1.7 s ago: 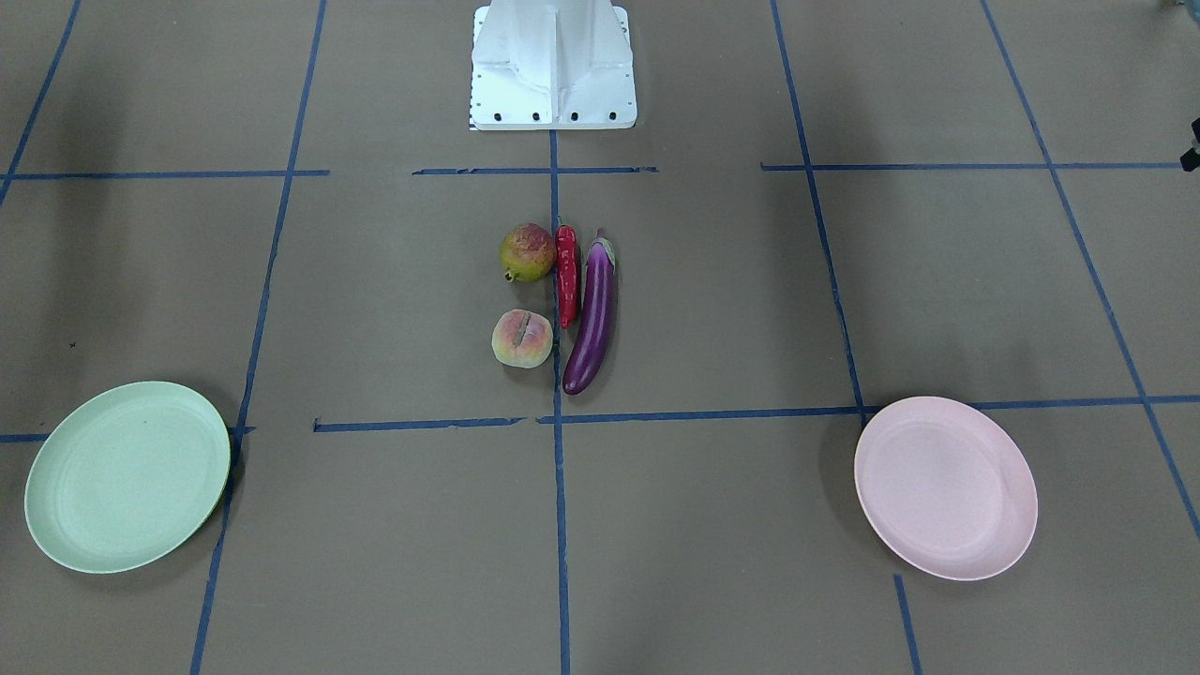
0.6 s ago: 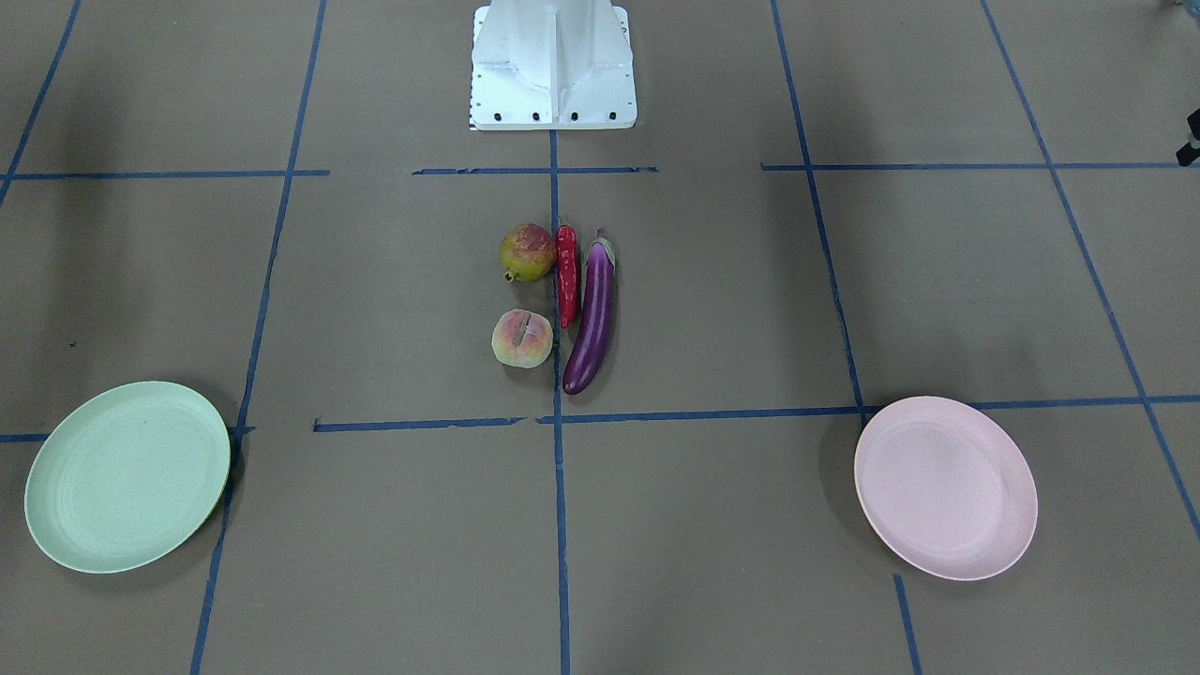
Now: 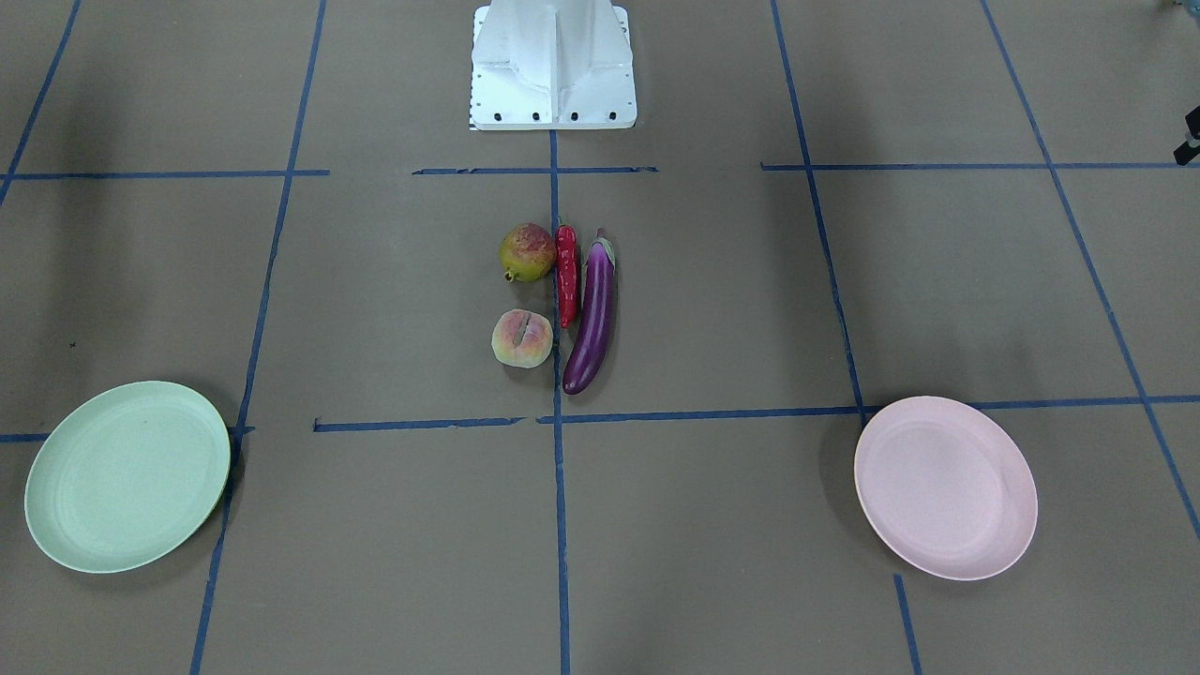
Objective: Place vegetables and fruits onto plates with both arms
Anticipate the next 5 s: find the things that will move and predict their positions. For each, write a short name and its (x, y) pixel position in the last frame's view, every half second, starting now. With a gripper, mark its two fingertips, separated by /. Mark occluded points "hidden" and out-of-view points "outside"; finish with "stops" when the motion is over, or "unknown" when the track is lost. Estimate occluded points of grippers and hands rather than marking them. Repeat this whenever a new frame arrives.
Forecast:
red-green pomegranate: (529, 253) (529, 253) (529, 253) (529, 253) (529, 253) (521, 250) (510, 245) (427, 260) (275, 306) (193, 362) (112, 417)
robot's left gripper: outside/(1179, 162) outside/(1176, 162) outside/(1168, 162) outside/(1161, 165) outside/(1157, 165) outside/(1155, 165) outside/(1155, 166) (1184, 194)/(1118, 173) (1015, 234)/(955, 209) (797, 250)/(737, 223) (645, 273)/(589, 251)
robot's right gripper: outside outside (176, 243)/(107, 246) (419, 236)/(358, 229) (544, 257)/(490, 238) (553, 264)/(501, 242) (554, 266)/(507, 245) (479, 251)/(435, 234) (276, 334)/(219, 319) (119, 441)/(54, 428) (122, 475)/(45, 462)

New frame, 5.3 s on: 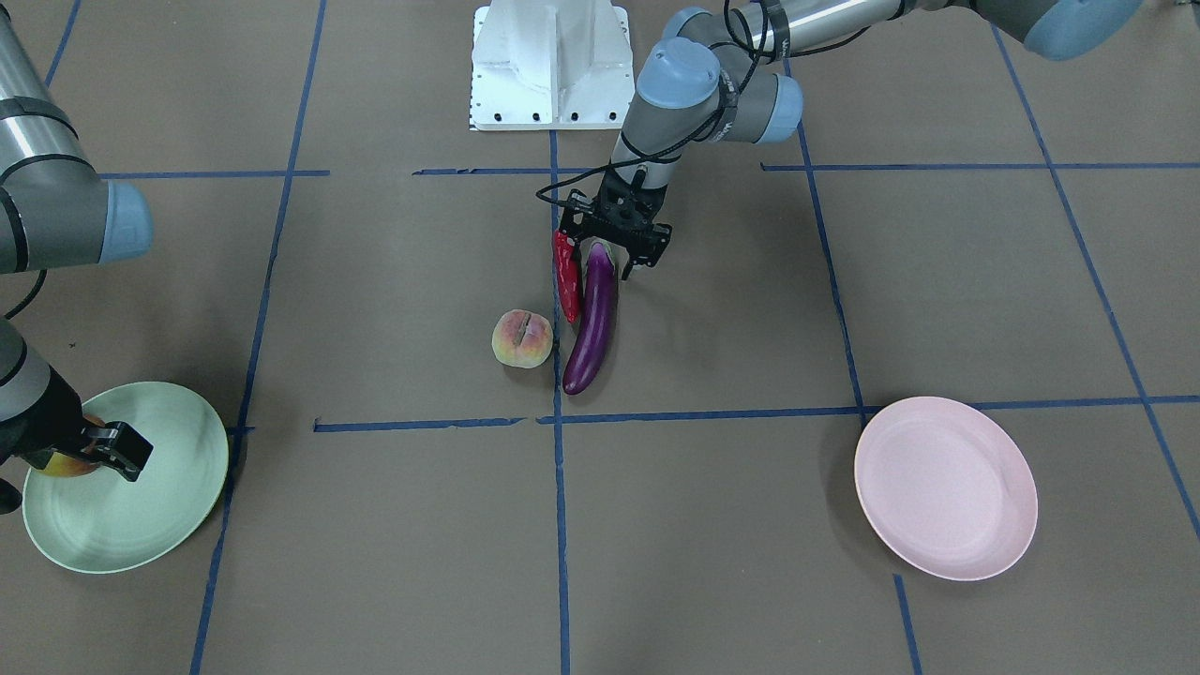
red-green pomegranate: (66, 448) (97, 428) (129, 409) stops
pink-yellow peach: (523, 337) (523, 337) (523, 337) (523, 337) (523, 337) (523, 337) (524, 339) (525, 343) (339, 425) (235, 465) (176, 484)
purple eggplant: (594, 317) (601, 328) (607, 339) (874, 448) (944, 469) (983, 477) (997, 480) (994, 480) stops
robot's left gripper: (621, 276)/(572, 257) (614, 282)/(588, 272) (649, 309)/(624, 303) (840, 385)/(819, 388) (955, 420)/(926, 433) (964, 414)/(907, 440) (958, 408)/(899, 434) (947, 404)/(888, 429) (763, 347)/(703, 358) (610, 250)/(549, 244) (582, 249)/(522, 235)
robot's right gripper: (136, 470)/(54, 458) (141, 466)/(60, 455) (202, 434)/(124, 423) (411, 334)/(350, 317) (508, 307)/(452, 288) (545, 347)/(494, 319) (560, 355)/(509, 325) (552, 357)/(508, 332) (397, 429)/(348, 402) (212, 492)/(154, 468) (152, 503)/(89, 479)

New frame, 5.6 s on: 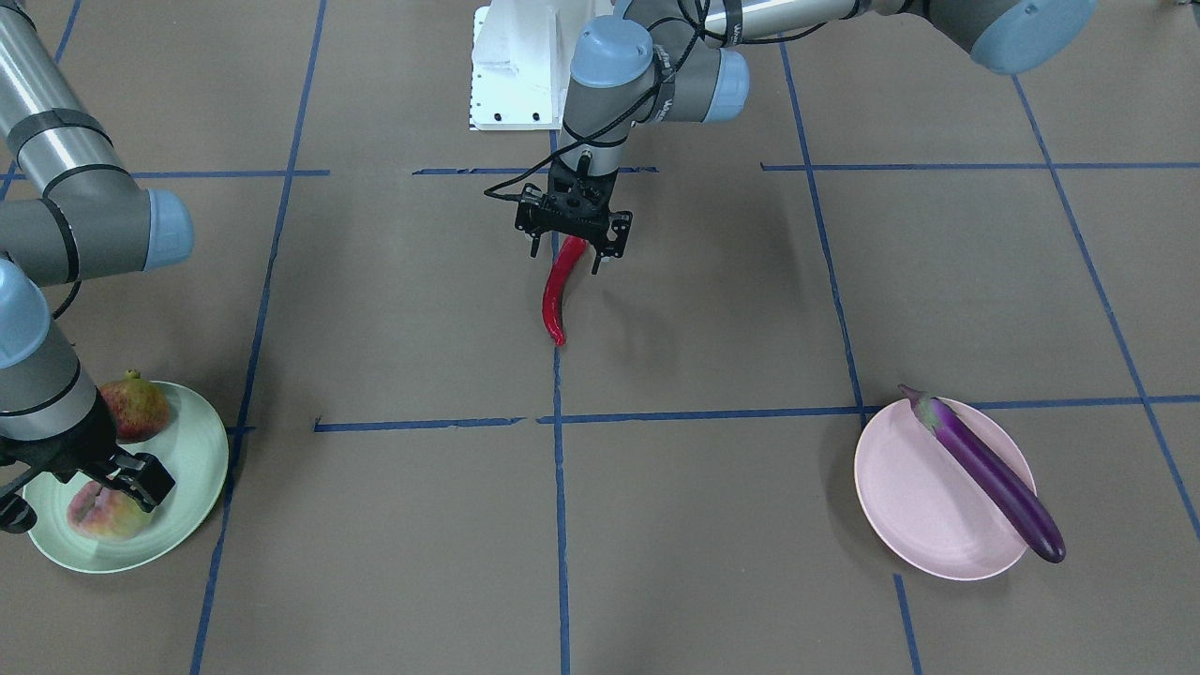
pink-yellow peach: (109, 506) (137, 519) (129, 527) (116, 533) stops
red chili pepper: (557, 287) (565, 292) (713, 368) (884, 457) (950, 495) (936, 495) stops
robot's left gripper: (589, 271)/(540, 256) (572, 271)/(558, 266) (696, 336)/(680, 335) (894, 436)/(879, 442) (951, 468)/(913, 481) (1051, 446)/(973, 445) outside/(1165, 368) outside outside outside outside
robot's right gripper: (155, 499)/(81, 473) (165, 491)/(91, 466) (185, 432)/(113, 412) (176, 384)/(104, 368) (167, 372)/(96, 356) (49, 332)/outside outside outside outside outside outside

